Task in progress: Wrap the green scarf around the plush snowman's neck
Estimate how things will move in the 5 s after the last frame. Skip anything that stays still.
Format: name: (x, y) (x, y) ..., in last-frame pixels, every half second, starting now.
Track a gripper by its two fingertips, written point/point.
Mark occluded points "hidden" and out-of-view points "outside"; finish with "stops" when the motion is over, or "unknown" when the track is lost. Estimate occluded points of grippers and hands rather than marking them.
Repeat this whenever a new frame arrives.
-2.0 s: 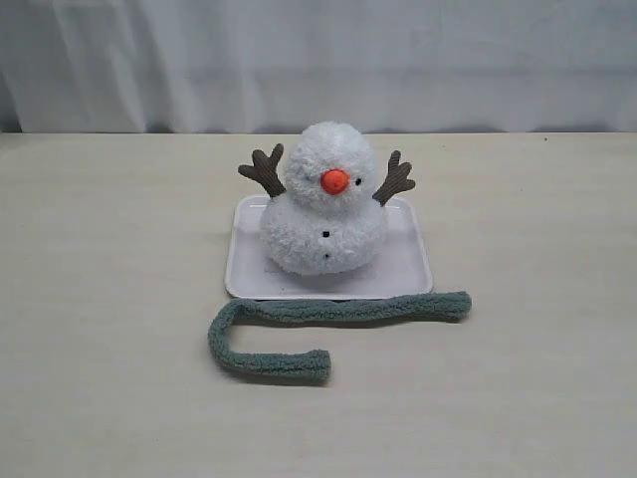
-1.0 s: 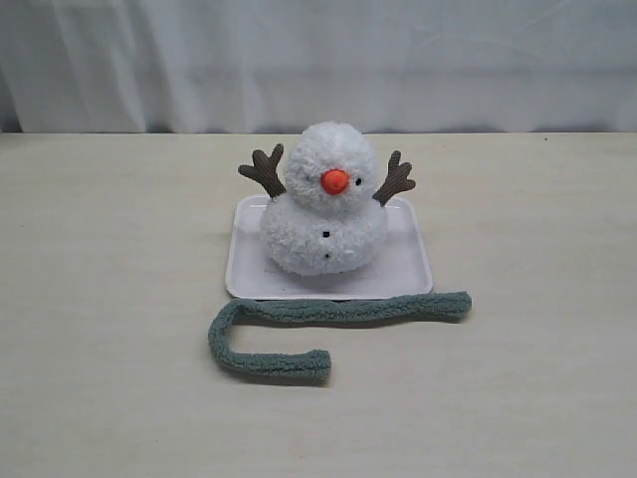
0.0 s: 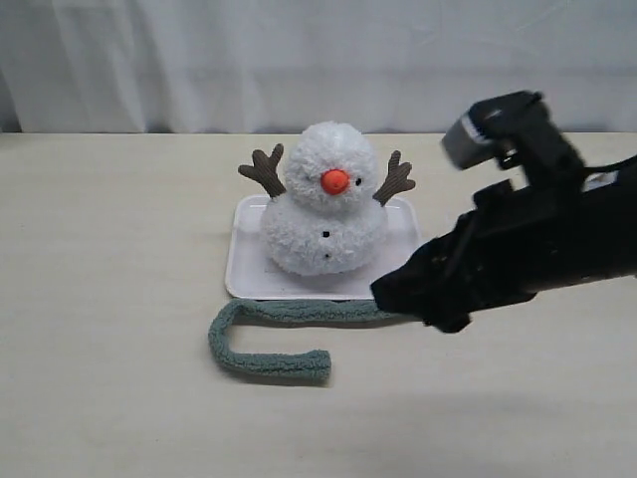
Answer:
green scarf: (328, 333) (328, 333) (328, 333) (328, 333) (328, 333) (315, 319) (282, 284) (271, 151) (292, 160) (304, 134) (318, 134)
robot's right gripper: (376, 294)/(429, 260) (331, 328)/(368, 270) (327, 353)/(340, 292) (332, 340)/(343, 285) (334, 333)/(336, 311) (319, 299)/(320, 295) (300, 210)/(301, 205) (280, 29)/(283, 25) (344, 79)/(347, 76) (368, 14)/(371, 11) (355, 46)/(358, 42)

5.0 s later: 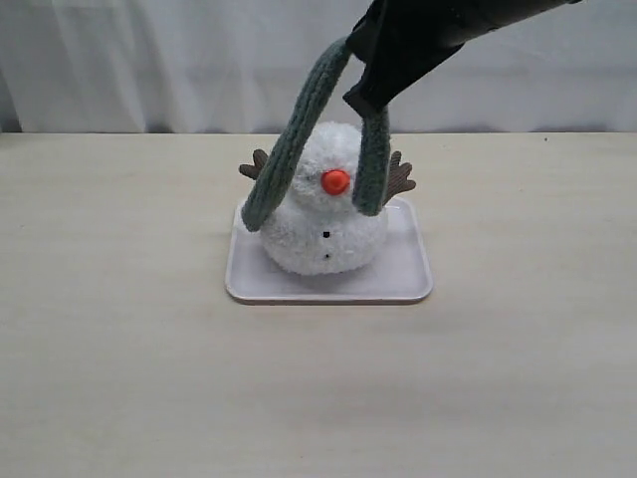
green scarf: (318, 134) (323, 129) (314, 134) (313, 164) (301, 193) (314, 200) (320, 200) stops
robot's right gripper: (355, 46)/(358, 42) (347, 34)/(350, 29) (327, 3)/outside (308, 51)/(310, 46) (344, 87)/(345, 83) (369, 132)/(388, 98) (334, 160)/(383, 143) (295, 183)/(348, 191) (312, 205)/(344, 208) (366, 246)/(412, 233) (340, 225)/(387, 219)

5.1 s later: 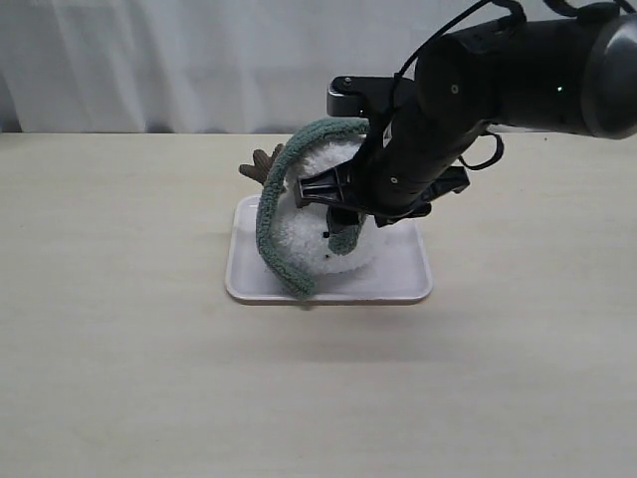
green scarf: (321, 204) (321, 204) (334, 207) (335, 208) (333, 209) (332, 209) (332, 209) (332, 208) (334, 207) (340, 203) (340, 203)
robot's right gripper: (328, 223)/(375, 219) (340, 237)/(358, 235) (408, 257)/(412, 255) (379, 289)/(414, 272) (364, 215)/(406, 198) (331, 141)/(335, 139) (345, 129)/(348, 127) (319, 107)/(325, 103) (336, 146)/(343, 140) (329, 115)/(336, 109) (313, 124)/(321, 119)

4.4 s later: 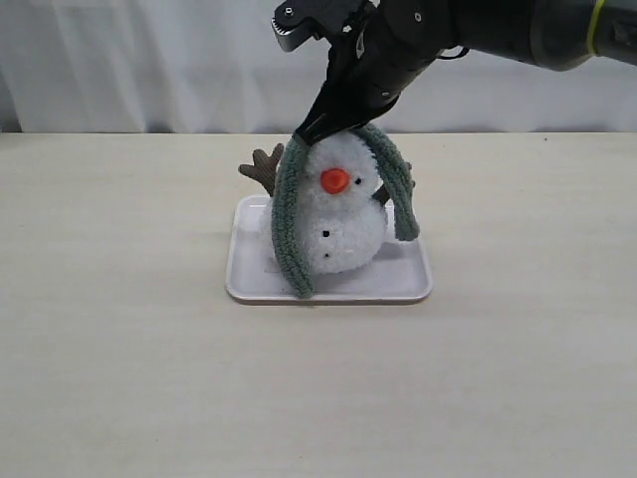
robot's right gripper: (335, 117)/(343, 111) (317, 129)/(324, 123) (309, 118)/(317, 114) (322, 124)/(331, 121) (315, 107)/(326, 104) (278, 137)/(304, 124) (295, 151)/(298, 150) (290, 163)/(293, 162) (344, 98)/(368, 88) (336, 121)/(358, 112) (362, 121)/(367, 119)

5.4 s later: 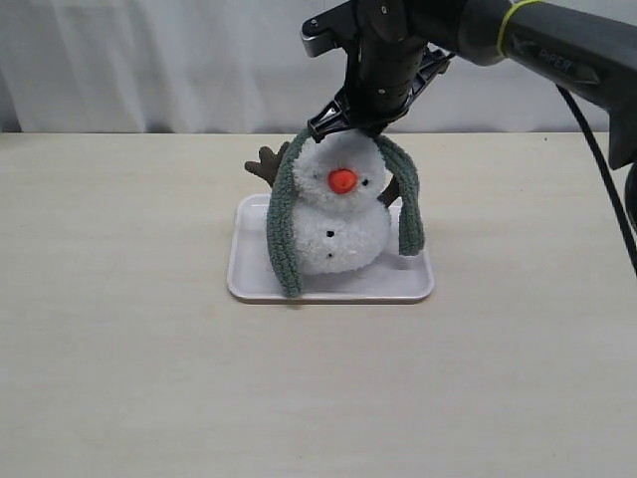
robot's right gripper: (365, 133)/(368, 131) (370, 137)/(374, 136) (412, 122)/(452, 107) (431, 212)/(466, 200) (408, 228)/(448, 214) (388, 225)/(413, 213) (399, 216)/(402, 214) (373, 239)/(376, 238) (371, 254)/(379, 253) (353, 245)/(388, 237) (381, 181)/(390, 179)

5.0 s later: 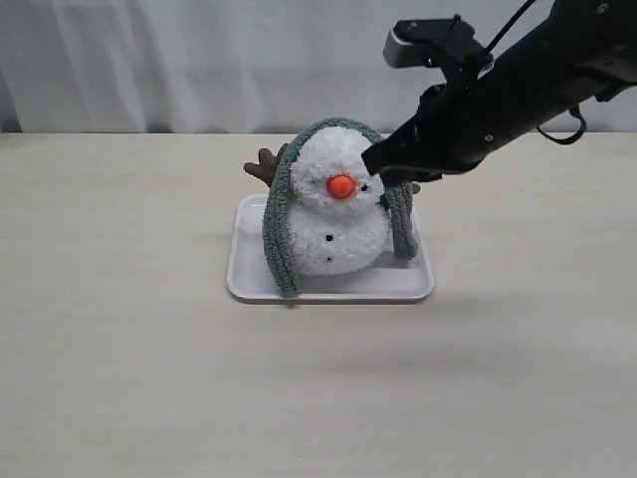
green scarf: (338, 205) (338, 205) (338, 207) (338, 210) (337, 214) (336, 216) (336, 216) (334, 220) (327, 225) (328, 221) (332, 223)
robot's right gripper: (381, 181)/(390, 179) (364, 110)/(368, 109) (348, 135)/(351, 134) (351, 162)/(354, 161) (354, 158)/(357, 157) (404, 206)/(440, 196) (396, 237)/(410, 231) (381, 260)/(384, 259) (367, 278)/(370, 277) (349, 262)/(385, 253) (349, 286)/(391, 282)

